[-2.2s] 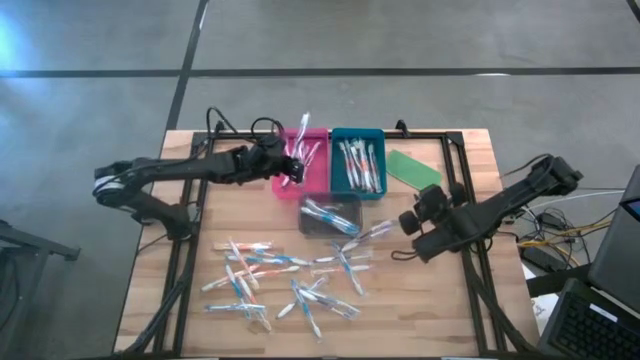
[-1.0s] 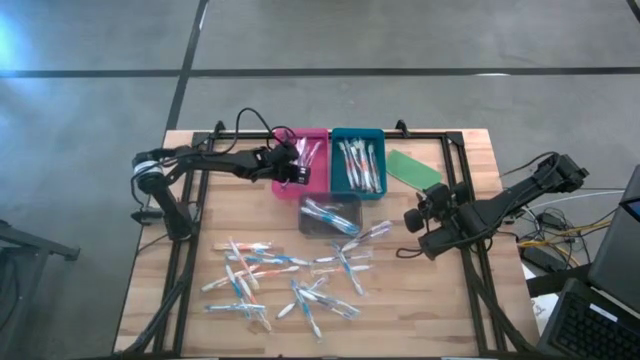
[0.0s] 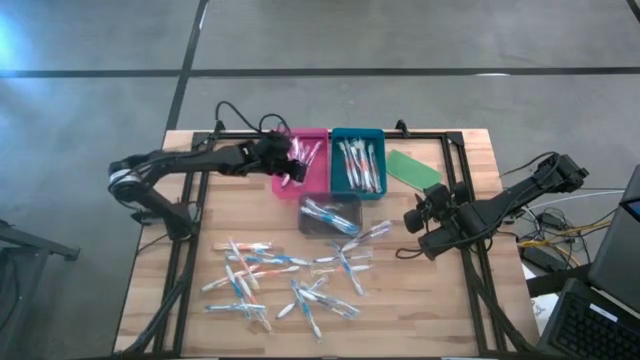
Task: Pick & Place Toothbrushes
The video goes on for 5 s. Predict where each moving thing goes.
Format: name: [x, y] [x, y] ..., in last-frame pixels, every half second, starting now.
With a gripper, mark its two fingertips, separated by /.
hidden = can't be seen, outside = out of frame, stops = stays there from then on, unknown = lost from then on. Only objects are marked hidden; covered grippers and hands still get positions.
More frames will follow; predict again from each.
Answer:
robot's left gripper: [297, 165]/[304, 168] [300, 177]/[302, 181] [288, 229]/[283, 236] [282, 260]/[278, 271] [283, 205]/[286, 216] [280, 198]/[284, 208] stops
robot's right gripper: [415, 194]/[422, 190] [416, 194]/[420, 192] [416, 194]/[418, 193] [390, 208]/[393, 205] [359, 233]/[359, 232] [335, 252]/[336, 252] [342, 264]/[345, 260] [340, 271]/[346, 263] [342, 269]/[347, 263] [345, 266]/[345, 266] [352, 265]/[352, 265]

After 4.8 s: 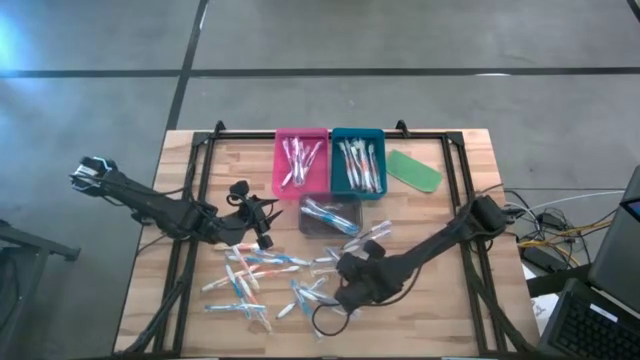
blue wrapped toothbrush: [345, 270] [348, 264] [351, 257] [348, 258] [345, 260] [344, 261] [343, 262] [331, 239] [322, 208] [334, 205] hidden
robot's left gripper: [278, 200]/[282, 210] [279, 200]/[284, 209] [303, 222]/[304, 234] [320, 242]/[318, 256] [337, 254]/[334, 268] [343, 257]/[340, 271] [343, 263]/[342, 266] [340, 253]/[339, 256] [321, 205]/[321, 208] [327, 197]/[327, 199] [337, 210]/[336, 212]
robot's right gripper: [347, 268]/[347, 268] [361, 256]/[361, 256] [361, 251]/[361, 251] [348, 260]/[348, 260] [348, 260]/[348, 260] [347, 260]/[347, 260] [347, 260]/[347, 260] [360, 253]/[361, 250] [390, 212]/[397, 204] [401, 194]/[412, 183] [414, 180]/[425, 169]

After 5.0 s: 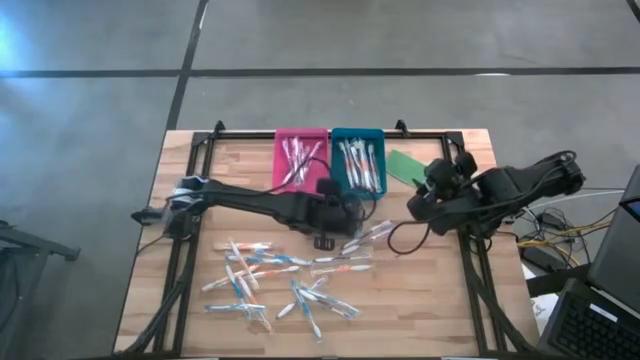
robot's left gripper: [337, 210]/[336, 212] [338, 214]/[337, 217] [338, 216]/[338, 218] [334, 215]/[333, 217] [334, 214]/[333, 219] [335, 207]/[332, 216] [329, 196]/[327, 207] [326, 184]/[328, 196] [311, 193]/[313, 206] [291, 191]/[294, 204] [291, 191]/[294, 203]
robot's right gripper: [414, 180]/[425, 169] [415, 178]/[425, 169] [415, 179]/[426, 169] [415, 178]/[425, 169] [415, 179]/[425, 169] [415, 180]/[425, 171] [415, 181]/[425, 171] [405, 193]/[413, 183] [367, 216]/[368, 211] [349, 211]/[349, 211] [349, 200]/[349, 200]

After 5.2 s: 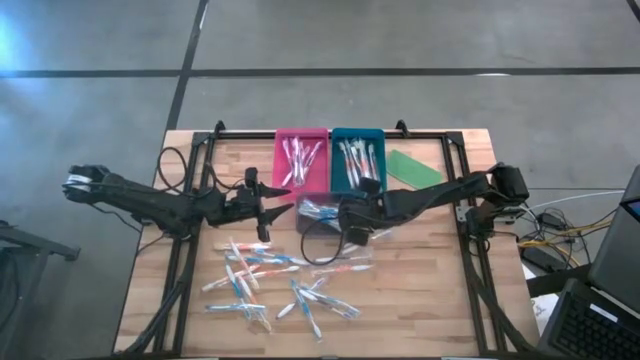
robot's right gripper: [351, 206]/[351, 206] [351, 215]/[351, 215] [350, 225]/[350, 224] [346, 225]/[346, 225] [345, 226]/[345, 226] [345, 220]/[345, 220] [351, 258]/[351, 258] [351, 275]/[351, 267] [351, 278]/[351, 266] [352, 280]/[352, 270] [353, 278]/[353, 275]

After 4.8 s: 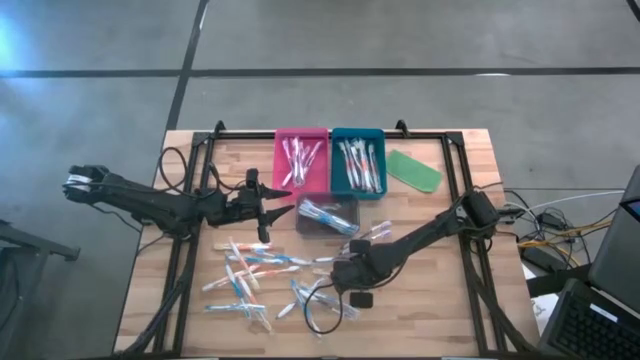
orange wrapped toothbrush: [342, 270] [340, 257] [339, 244] [341, 213] [349, 154] [352, 155] [355, 156] [356, 159] [357, 162] stops
robot's right gripper: [352, 278]/[352, 272] [354, 277]/[354, 276] [355, 273]/[355, 272] [349, 215]/[350, 213] [354, 169]/[355, 168] [360, 154]/[361, 154] [357, 163]/[358, 162] [359, 169]/[360, 169] [356, 171]/[361, 170] [352, 165]/[361, 164] [353, 162]/[360, 159]

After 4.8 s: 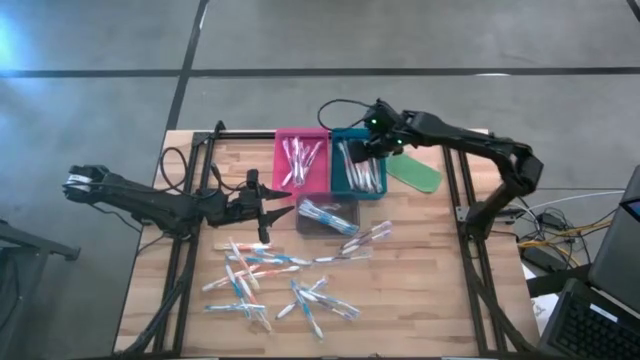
robot's left gripper: [292, 194]/[294, 206] [292, 194]/[294, 206] [292, 196]/[294, 208] [294, 208]/[295, 220] [302, 244]/[299, 257] [316, 295]/[310, 306] [323, 306]/[317, 316] [320, 300]/[314, 311] [321, 292]/[316, 302] [319, 296]/[317, 299] [321, 301]/[319, 303]
robot's right gripper: [353, 158]/[362, 157] [353, 178]/[358, 174] [358, 213]/[360, 210] [369, 235]/[370, 232] [376, 220]/[376, 219] [378, 213]/[378, 212] stops

